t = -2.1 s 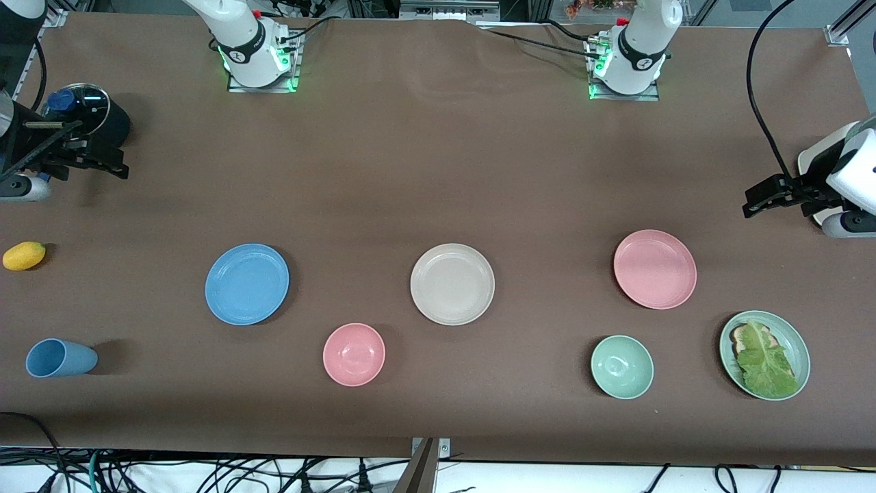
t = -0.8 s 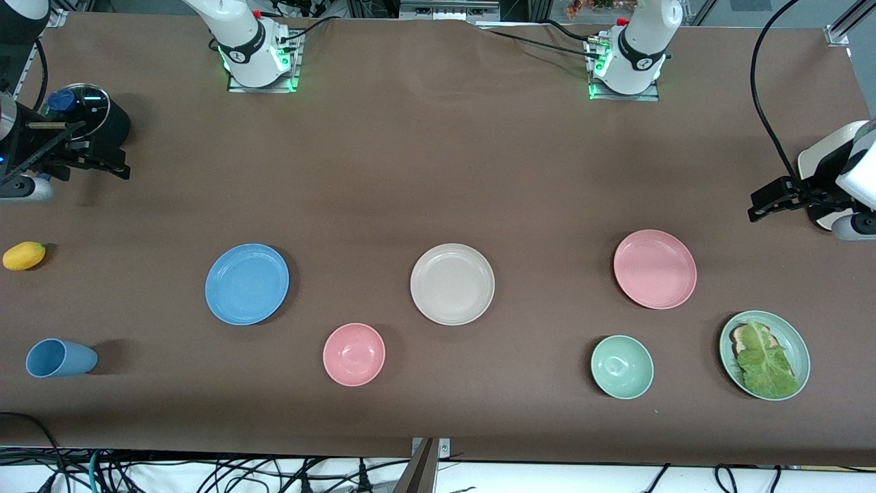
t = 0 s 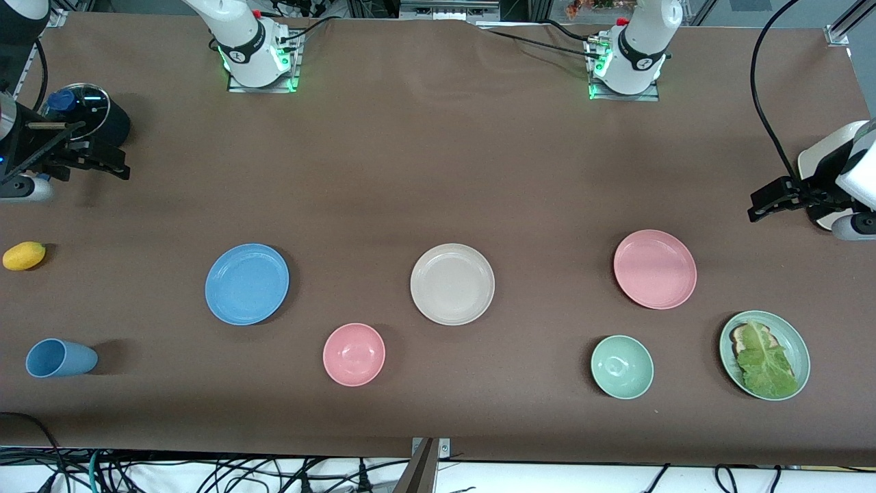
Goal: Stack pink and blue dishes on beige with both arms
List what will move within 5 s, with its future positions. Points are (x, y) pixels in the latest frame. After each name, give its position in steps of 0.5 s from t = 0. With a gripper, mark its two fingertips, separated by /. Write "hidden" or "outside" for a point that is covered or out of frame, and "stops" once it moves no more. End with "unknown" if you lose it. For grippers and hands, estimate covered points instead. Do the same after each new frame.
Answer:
robot's left gripper: (752, 216)/(807, 215) (752, 216)/(807, 215) (752, 216)/(807, 215) (752, 216)/(807, 215) (750, 217)/(804, 216) (729, 234)/(779, 233) (702, 260)/(744, 257) (695, 275)/(731, 270) (674, 269)/(708, 264) (678, 267)/(695, 266) (687, 265)/(691, 265)

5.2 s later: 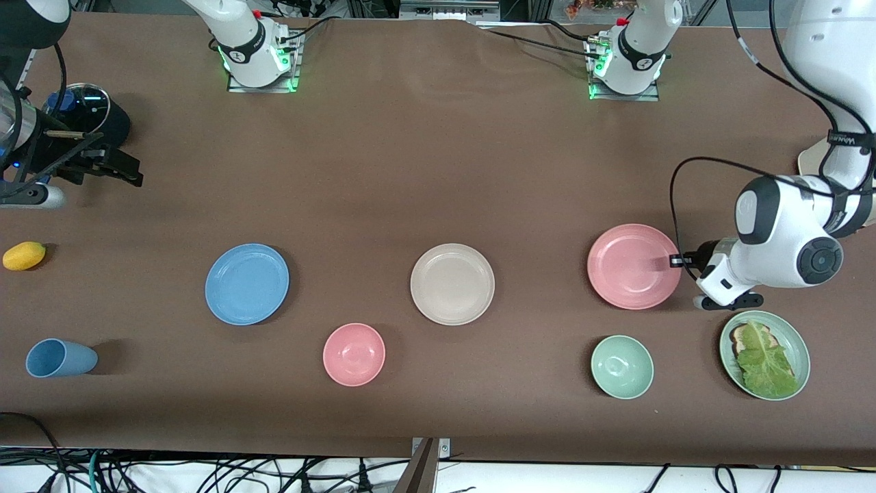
pink plate: (634, 266) (548, 260) (476, 273) (455, 285) stops
robot's left gripper: (674, 260)/(676, 259) (608, 242)/(610, 242) (510, 256)/(512, 255) (488, 276)/(495, 274) (515, 290)/(546, 280) (588, 290)/(623, 281) (653, 290)/(690, 278) (713, 267)/(757, 264) (738, 212)/(791, 211) (754, 173)/(811, 175) (758, 172)/(815, 174)
robot's right gripper: (84, 181)/(138, 183) (79, 188)/(134, 191) (84, 198)/(136, 201) (103, 211)/(153, 214) (127, 222)/(174, 225) (130, 228)/(175, 231) (157, 264)/(197, 268) (184, 275)/(220, 277) (197, 273)/(227, 275) (206, 275)/(219, 276) (209, 276)/(211, 276)

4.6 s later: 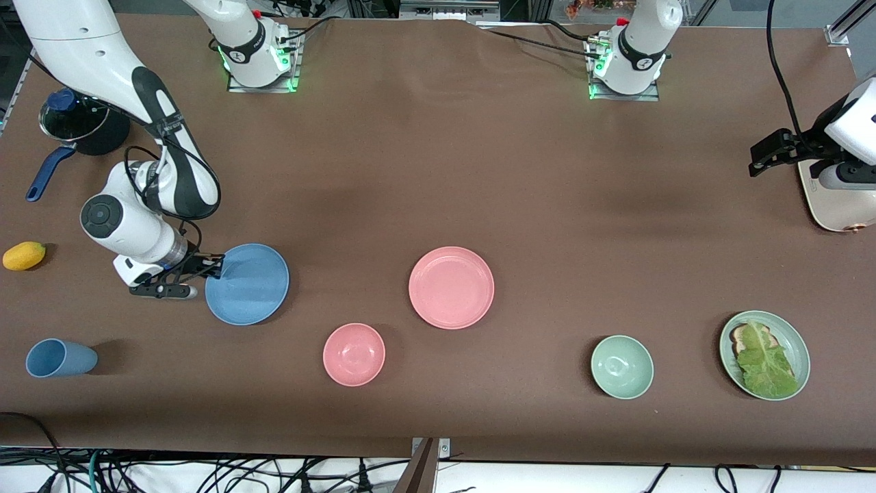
blue plate: (248, 283) (250, 277) (258, 277) (320, 281) (410, 285) (440, 285) (448, 285) stops
robot's left gripper: (753, 171)/(809, 172) (762, 176)/(820, 177) (762, 180)/(819, 181) (762, 181)/(819, 182) (762, 182)/(819, 183) (762, 186)/(820, 187) (760, 189)/(816, 190) (756, 192)/(812, 193) stops
robot's right gripper: (206, 275)/(217, 276) (209, 276)/(210, 276) (199, 281)/(200, 281) (267, 277)/(268, 277) (368, 278)/(369, 279) (397, 272)/(398, 273) (407, 270)/(408, 270) (402, 269)/(413, 274) (346, 280)/(382, 292) (220, 265)/(265, 274) (166, 212)/(214, 218)

